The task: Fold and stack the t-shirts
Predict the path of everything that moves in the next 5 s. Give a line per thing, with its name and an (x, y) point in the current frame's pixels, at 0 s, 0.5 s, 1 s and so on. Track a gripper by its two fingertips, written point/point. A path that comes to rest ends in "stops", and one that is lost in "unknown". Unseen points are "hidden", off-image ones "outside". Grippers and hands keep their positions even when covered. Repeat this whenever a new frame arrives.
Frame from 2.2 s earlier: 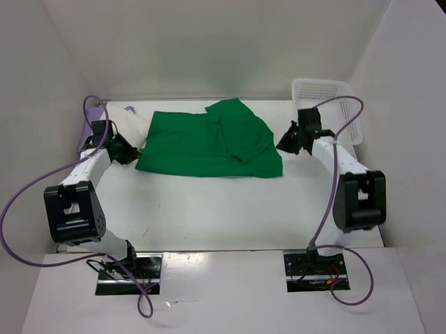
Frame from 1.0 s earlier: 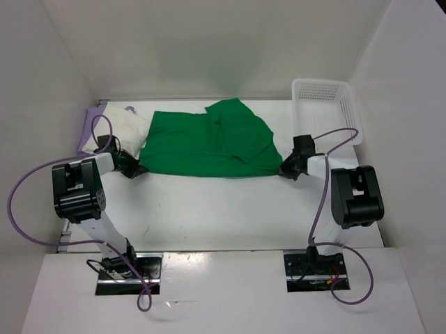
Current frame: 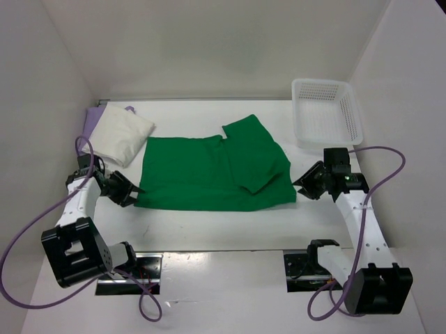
robot's left gripper: (139, 199)/(144, 192) (144, 179)/(152, 169) (166, 159)/(174, 151) (157, 160)/(165, 151) (159, 156)/(168, 146) (189, 163)/(189, 163) (199, 192)/(199, 192) (198, 195)/(198, 195) (198, 195)/(198, 195) (204, 200)/(206, 199) (209, 202)/(210, 201)
robot's right gripper: (294, 184)/(298, 190) (282, 180)/(282, 180) (254, 146)/(254, 146) (260, 145)/(260, 145) (260, 139)/(266, 142) (260, 176)/(262, 177) (255, 188)/(260, 191) (255, 184)/(258, 185) (246, 156)/(249, 158) (252, 162)/(255, 164) (236, 164)/(245, 166)

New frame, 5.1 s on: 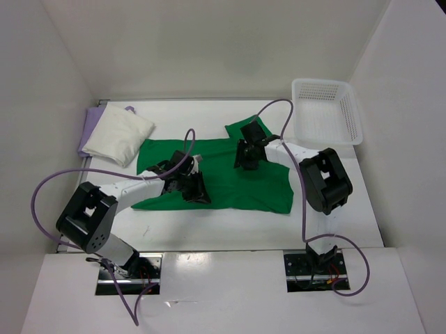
green t-shirt: (218, 173) (218, 173) (218, 173) (217, 171) (217, 171) (217, 177) (216, 182) stops
robot's left gripper: (209, 202)/(210, 202) (209, 202)/(210, 202) (209, 203)/(211, 202) (209, 203)/(211, 203) (205, 203)/(207, 203) (194, 199)/(196, 197) (191, 211)/(193, 209) (190, 181)/(190, 180) (155, 152)/(156, 152) (137, 152)/(141, 149) (138, 153)/(140, 152)
robot's right gripper: (236, 167)/(244, 168) (240, 170)/(246, 171) (240, 171)/(243, 172) (241, 166)/(241, 166) (234, 167)/(243, 168) (256, 191)/(256, 191) (266, 207)/(266, 207) (259, 179)/(259, 179) (247, 151)/(247, 151) (242, 150)/(242, 150) (239, 149)/(241, 150)

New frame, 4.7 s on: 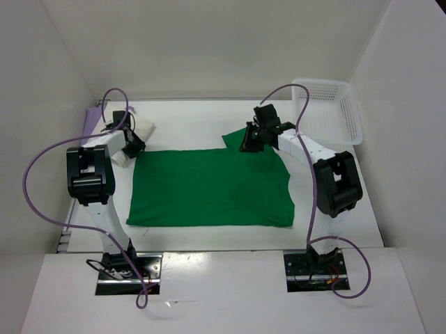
green t-shirt: (216, 184) (216, 184) (216, 184) (216, 184) (216, 184) (216, 185) (215, 186) (214, 190) (213, 196) (213, 200) (213, 200)
robot's left gripper: (136, 155)/(142, 150) (139, 152)/(139, 152) (140, 152)/(140, 152) (145, 152)/(145, 152) (147, 152)/(147, 152) (147, 151)/(147, 151) (147, 156)/(147, 156) (139, 164)/(139, 164) (130, 179)/(130, 179) (127, 180)/(131, 176) (159, 184)/(163, 181)
robot's right gripper: (240, 150)/(241, 150) (238, 147)/(242, 148) (253, 127)/(253, 127) (254, 122)/(261, 124) (252, 123)/(256, 125) (252, 125)/(252, 125) (266, 133)/(266, 133) (281, 164)/(281, 164) (286, 180)/(286, 180) (289, 189)/(290, 189) (242, 180)/(251, 181)

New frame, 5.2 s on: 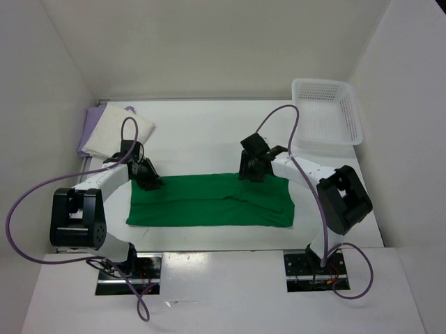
green t-shirt: (213, 200) (213, 200) (210, 202) (209, 203) (209, 203) (209, 203) (208, 203) (201, 200) (197, 191) (188, 171) (186, 160)
robot's left gripper: (160, 186)/(164, 184) (161, 184)/(164, 181) (162, 183)/(165, 180) (166, 182)/(170, 180) (177, 187)/(180, 184) (167, 183)/(170, 179) (184, 182)/(187, 179) (169, 182)/(171, 178) (169, 174)/(172, 171) (180, 170)/(182, 168) (182, 168)/(185, 167)
robot's right gripper: (241, 178)/(250, 180) (243, 184)/(244, 184) (235, 203)/(235, 203) (233, 199)/(234, 199) (259, 215)/(259, 215) (258, 220)/(258, 220) (262, 211)/(262, 211) (262, 226)/(262, 226) (252, 198)/(252, 198) (233, 171)/(233, 171) (226, 125)/(228, 126)

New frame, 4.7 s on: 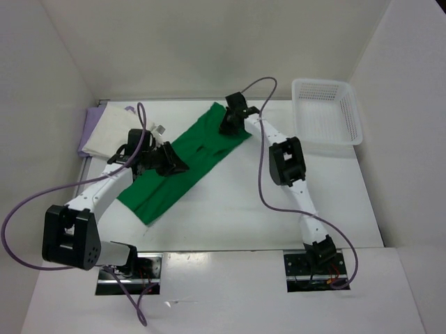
green t-shirt: (185, 164) (187, 158) (187, 158) (187, 158) (217, 164) (222, 168) (222, 168) (223, 172) (224, 170) (225, 161) (226, 153)
robot's left gripper: (185, 169)/(188, 167) (174, 166)/(174, 166) (162, 168)/(162, 168) (162, 169)/(162, 169) (176, 185)/(181, 183) (188, 221)/(196, 219) (191, 231)/(197, 229) (195, 231)/(195, 231) (195, 195)/(195, 195) (199, 161)/(199, 161) (197, 153)/(199, 151)
robot's right gripper: (220, 133)/(220, 133) (224, 134)/(226, 134) (185, 204)/(192, 206) (179, 197)/(179, 197) (241, 199)/(242, 200) (248, 215)/(256, 220) (247, 227)/(251, 229) (246, 232)/(246, 232) (255, 196)/(255, 196) (253, 164)/(253, 164) (252, 154)/(256, 157)

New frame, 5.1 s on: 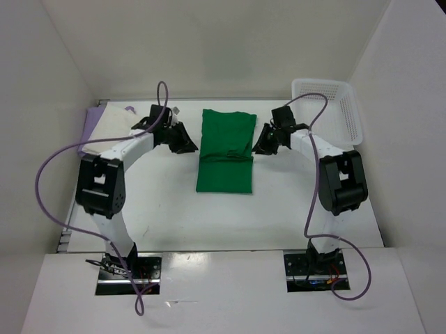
green t-shirt: (226, 151) (226, 151) (226, 151) (226, 151) (226, 151) (226, 159) (225, 176) (226, 172) stops
robot's left gripper: (196, 151)/(198, 150) (210, 190)/(211, 189) (207, 192)/(210, 191) (195, 187)/(201, 183) (198, 190)/(201, 188) (196, 196)/(196, 196) (190, 181)/(190, 181) (205, 149)/(205, 149) (196, 144)/(201, 141) (203, 185)/(207, 183) (199, 182)/(210, 177)
robot's right gripper: (252, 151)/(254, 152) (223, 171)/(223, 171) (229, 146)/(229, 146) (244, 169)/(250, 173) (246, 190)/(251, 192) (245, 196)/(245, 196) (249, 183)/(249, 183) (257, 159)/(257, 159) (255, 145)/(260, 148) (226, 161)/(226, 161) (224, 152)/(224, 152)

